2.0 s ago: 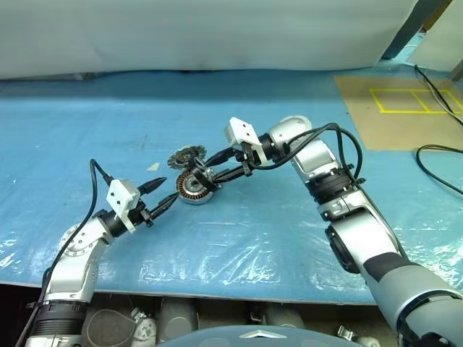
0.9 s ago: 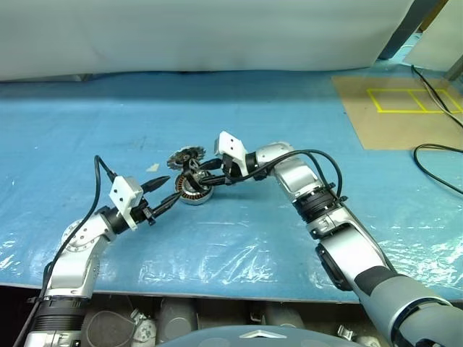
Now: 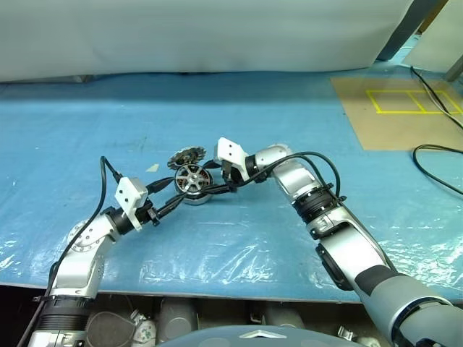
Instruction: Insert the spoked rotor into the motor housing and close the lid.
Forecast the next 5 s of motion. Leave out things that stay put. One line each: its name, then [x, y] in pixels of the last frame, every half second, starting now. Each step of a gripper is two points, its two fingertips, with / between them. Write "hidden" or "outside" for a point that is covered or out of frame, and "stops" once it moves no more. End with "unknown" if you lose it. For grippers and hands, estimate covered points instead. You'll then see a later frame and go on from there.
spoked metal rotor: [192, 179] [194, 184] [193, 184] [194, 184] [195, 184] [199, 184] [201, 184] hidden hidden hidden hidden
round silver lid: [187, 158] [186, 158] [185, 158] [186, 158] [187, 157] [192, 157] [195, 157] [201, 175] [204, 182] [202, 183] [199, 183]
left gripper: [175, 178]/[187, 193] [175, 178]/[188, 192] [175, 178]/[188, 192] [175, 178]/[188, 192] [170, 171]/[183, 186] [154, 147]/[168, 158] [185, 125]/[196, 133] [206, 159]/[211, 174] [211, 167]/[216, 182] [205, 162]/[212, 177] [178, 162]/[190, 175]
right gripper: [202, 166]/[202, 190] [194, 154]/[191, 178] [194, 181]/[192, 187] [184, 175]/[183, 179] [191, 175]/[190, 179] [211, 166]/[210, 170] [247, 182]/[246, 185] [246, 180]/[245, 183] [246, 180]/[245, 183] [233, 167]/[230, 173] [215, 159]/[208, 175]

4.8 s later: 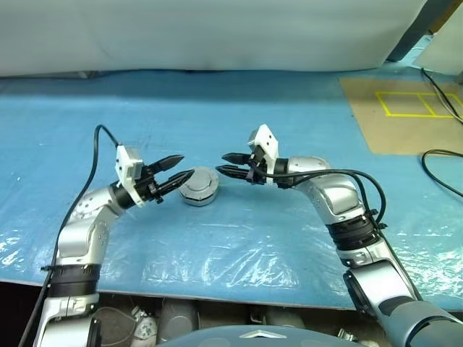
left gripper: [184, 156]/[195, 170] [169, 171]/[182, 183] [161, 181]/[175, 193] [158, 189]/[171, 201] [160, 189]/[173, 203] [163, 189]/[176, 203] [166, 189]/[178, 202] [168, 188]/[180, 201] [170, 188]/[183, 201] [174, 188]/[186, 202] [176, 188]/[188, 202]
right gripper: [221, 157]/[215, 168] [205, 161]/[197, 185] [195, 168]/[189, 196] [193, 169]/[188, 193] [191, 167]/[187, 190] [192, 170]/[187, 192] [192, 173]/[187, 194] [194, 173]/[189, 195] [195, 175]/[191, 198] [197, 175]/[193, 196] [198, 177]/[195, 199]

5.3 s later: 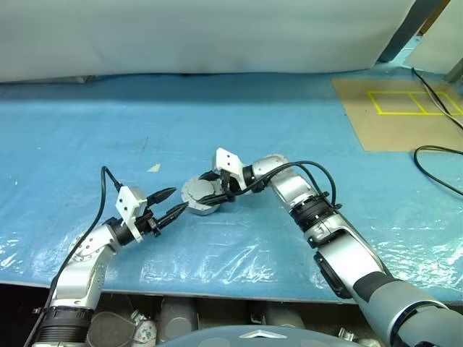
round motor housing: [202, 197] [206, 199] [205, 200] [205, 202] [206, 203] [207, 205] [208, 204] stops
round silver lid: [202, 193] [206, 195] [205, 197] [205, 198] [206, 199] [207, 201] [208, 201] stops
left gripper: [176, 188]/[189, 202] [179, 188]/[191, 202] [188, 186]/[199, 200] [195, 187]/[201, 195] [200, 190]/[202, 193] [203, 196]/[205, 199] [187, 198]/[188, 200] [188, 196]/[189, 198] [191, 193]/[193, 196] [196, 194]/[197, 196] [197, 192]/[198, 195]
right gripper: [198, 179]/[196, 201] [202, 181]/[201, 204] [200, 183]/[199, 206] [200, 184]/[199, 208] [201, 185]/[199, 209] [202, 186]/[201, 210] [204, 186]/[203, 210] [205, 185]/[204, 210] [206, 185]/[204, 210] [209, 183]/[206, 209] [220, 180]/[214, 202]

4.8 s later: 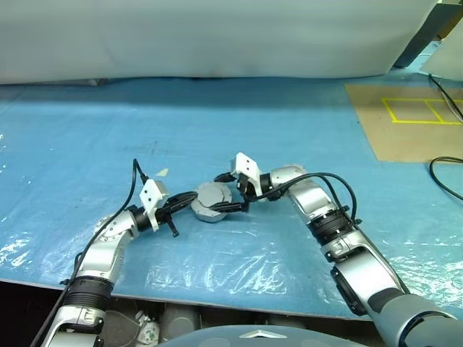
left gripper: [197, 192]/[198, 195] [197, 192]/[198, 195] [197, 192]/[198, 195] [197, 193]/[199, 196] [198, 194]/[199, 197] [196, 194]/[198, 196] [197, 194]/[198, 197] [196, 189]/[198, 192] [179, 180]/[180, 182] [183, 183]/[185, 186] [186, 185]/[188, 188]
right gripper: [213, 180]/[208, 207] [231, 180]/[221, 194] [230, 200]/[224, 205] [236, 200]/[233, 196] [242, 200]/[239, 199] [237, 199]/[235, 202] [242, 205]/[239, 203] [210, 196]/[201, 192] [211, 197]/[204, 193] [218, 203]/[212, 201] [227, 206]/[223, 204]

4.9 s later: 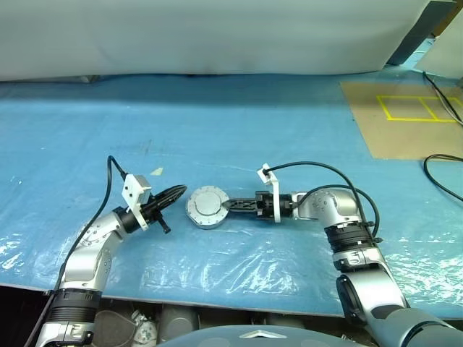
left gripper: [186, 185]/[187, 188] [187, 184]/[189, 186] [188, 183]/[190, 185] [189, 182]/[190, 185] [188, 182]/[189, 184] [186, 184]/[187, 187] [184, 185]/[185, 188] [184, 185]/[185, 188] [184, 185]/[186, 188] [185, 184]/[186, 187] [190, 194]/[192, 196]
right gripper: [226, 207]/[222, 204] [231, 205]/[228, 203] [234, 203]/[231, 201] [241, 190]/[238, 192] [235, 167]/[229, 184] [218, 169]/[212, 197] [209, 182]/[205, 210] [205, 185]/[202, 211] [202, 186]/[200, 211] stops

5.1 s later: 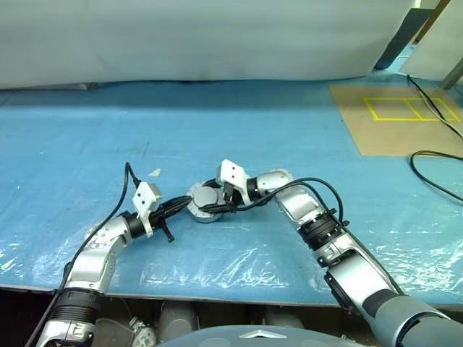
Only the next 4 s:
round motor housing: [206, 204] [209, 204] [208, 204] [207, 204] [206, 205] [201, 205] [198, 185] [196, 178] [194, 175]
round silver lid: [206, 200] [209, 200] [208, 199] [207, 199] [205, 201] [201, 203] [197, 181] [194, 175] [193, 172]
left gripper: [192, 196]/[193, 199] [195, 195]/[197, 198] [194, 195]/[195, 198] [193, 195]/[194, 198] [190, 192]/[192, 195] [184, 181]/[186, 184] [165, 172]/[167, 176] [152, 169]/[155, 172] [157, 174]/[165, 184]
right gripper: [201, 185]/[198, 209] [207, 180]/[200, 209] [212, 187]/[206, 204] [218, 194]/[211, 199] [222, 200]/[216, 197] [219, 201]/[213, 197] [218, 184]/[213, 175] [217, 178]/[212, 168] [216, 175]/[211, 166]

